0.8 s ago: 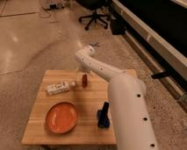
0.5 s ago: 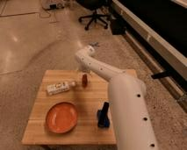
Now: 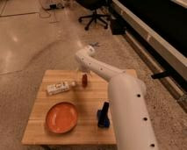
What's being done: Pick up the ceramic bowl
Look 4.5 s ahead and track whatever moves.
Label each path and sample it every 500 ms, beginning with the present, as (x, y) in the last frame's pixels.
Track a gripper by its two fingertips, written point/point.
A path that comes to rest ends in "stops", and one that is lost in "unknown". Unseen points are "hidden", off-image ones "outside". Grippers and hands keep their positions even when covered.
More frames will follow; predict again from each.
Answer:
robot's right gripper: (90, 76)/(76, 73) (90, 76)/(76, 74) (90, 76)/(76, 73) (90, 76)/(75, 73) (88, 79)/(72, 77) (85, 90)/(67, 91) (84, 102)/(66, 105) (84, 107)/(66, 110) (81, 109)/(70, 111) (76, 109)/(75, 109)

